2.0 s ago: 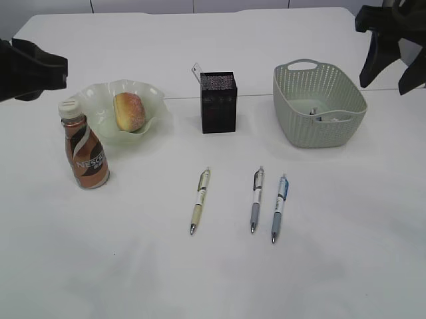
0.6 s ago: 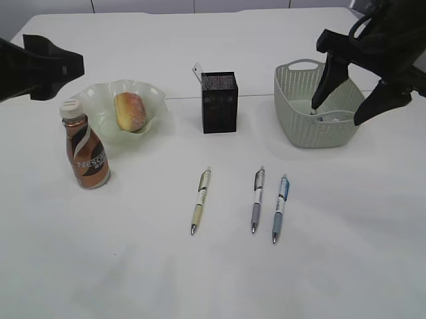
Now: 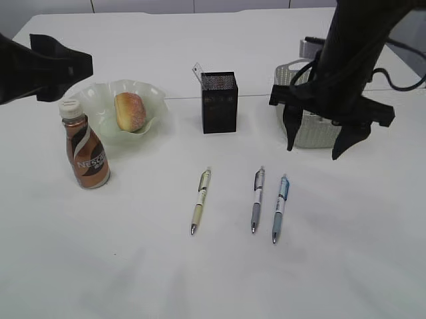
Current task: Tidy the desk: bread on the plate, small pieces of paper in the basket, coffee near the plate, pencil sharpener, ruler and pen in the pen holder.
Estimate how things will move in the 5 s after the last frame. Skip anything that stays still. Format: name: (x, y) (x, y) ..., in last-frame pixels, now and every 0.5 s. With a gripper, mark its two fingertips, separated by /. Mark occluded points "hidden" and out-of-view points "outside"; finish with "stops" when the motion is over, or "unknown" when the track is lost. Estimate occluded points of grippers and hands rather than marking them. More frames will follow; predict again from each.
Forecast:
blue pen: (280, 209) (280, 209) (280, 209) (280, 209) (280, 209) (280, 209) (280, 209) (281, 209) (288, 212) (292, 213) (278, 163)
robot's right gripper: (290, 150)/(330, 158) (288, 167)/(327, 173) (275, 185)/(310, 193) (267, 185)/(301, 193) (265, 193)/(298, 202) (265, 197)/(299, 206) (265, 201)/(299, 210) (267, 205)/(300, 213) (282, 209)/(287, 210) (286, 213)/(291, 213) (269, 163)/(273, 162)

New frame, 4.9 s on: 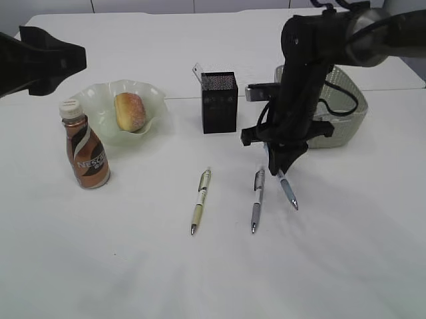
blue pen: (281, 177) (268, 121) (256, 86) (245, 56) (234, 27) (227, 41) (225, 51) (221, 74) (218, 98) stops
robot's left gripper: (47, 53)/(80, 52) (47, 53)/(80, 52) (47, 53)/(80, 52) (47, 53)/(80, 52) (47, 53)/(80, 52) (47, 53)/(80, 52) (47, 53)/(79, 52) (48, 53)/(79, 52) (48, 53)/(79, 52) (50, 53)/(81, 52) (62, 56)/(92, 56)
robot's right gripper: (273, 175)/(277, 174) (259, 115)/(263, 114) (237, 47)/(241, 46) (230, 25)/(234, 24) (228, 21)/(232, 21) (223, 39)/(227, 38) (218, 50)/(228, 47) (215, 56)/(234, 52) (236, 29)/(257, 27) (261, 98)/(284, 97) (257, 132)/(281, 134)

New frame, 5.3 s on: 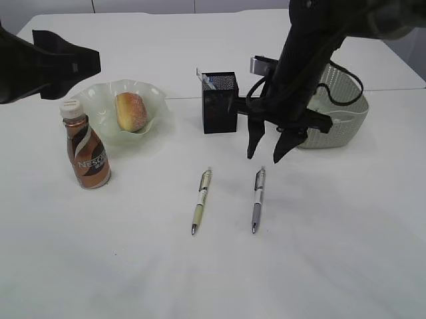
grey pen: (257, 199) (257, 199) (257, 199) (265, 201) (268, 201) (259, 143) (250, 86) (240, 48) (232, 39) (228, 36) (231, 43)
robot's right gripper: (247, 158)/(270, 162) (248, 192)/(271, 196) (244, 208)/(267, 212) (255, 206)/(278, 208) (263, 206)/(268, 206) (264, 172)/(269, 172) (256, 62)/(260, 61) (227, 44)/(231, 43) (227, 39)/(230, 38) (225, 43)/(229, 42) (227, 45)/(232, 44)

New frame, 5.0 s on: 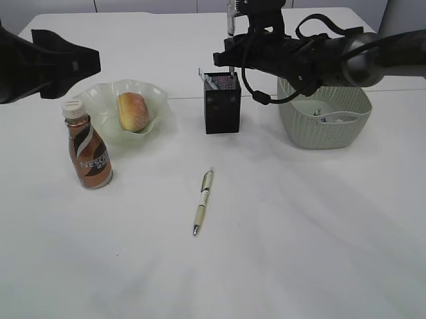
grey pen: (231, 42) (231, 58) (231, 73) (230, 89) (230, 90) hidden hidden hidden hidden hidden hidden
robot's left gripper: (67, 56)/(94, 55) (67, 57)/(94, 55) (67, 57)/(94, 55) (67, 57)/(94, 55) (68, 57)/(95, 54) (53, 60)/(81, 54) (62, 60)/(88, 52) stops
robot's right gripper: (227, 45)/(231, 44) (225, 48)/(234, 46) (229, 47)/(240, 46) (257, 57)/(270, 55) (249, 91)/(264, 91) (193, 121)/(221, 124) (196, 149)/(224, 153) (192, 181)/(219, 184) (192, 196)/(219, 199) (193, 196)/(218, 199) (203, 197)/(209, 198)

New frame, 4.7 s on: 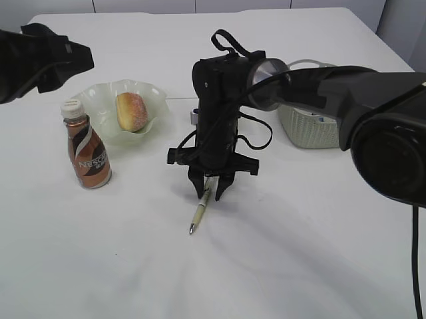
pale yellow pen: (203, 201) (207, 201) (227, 158) (225, 93) (221, 0) (248, 0) (238, 0) (228, 17) (226, 32) (225, 47) (219, 77)
robot's right gripper: (198, 196)/(214, 198) (203, 197)/(208, 197) (219, 153)/(224, 151) (217, 77)/(222, 75) outside outside outside (224, 11)/(228, 10) (222, 28)/(226, 27) (223, 40)/(227, 38) (218, 48)/(232, 43)

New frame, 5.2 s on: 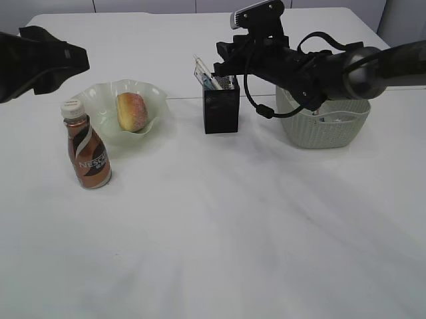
robot's left gripper: (55, 60)/(82, 54) (72, 79)/(99, 77) (73, 86)/(101, 86) (61, 69)/(89, 68) (56, 61)/(85, 59) (60, 60)/(88, 59) (73, 60)/(100, 58) (78, 59)/(104, 58) (82, 59)/(108, 58) stops
robot's right gripper: (218, 50)/(233, 43) (225, 61)/(240, 56) (252, 28)/(270, 25) (276, 34)/(300, 28) (295, 80)/(320, 73) outside outside stops

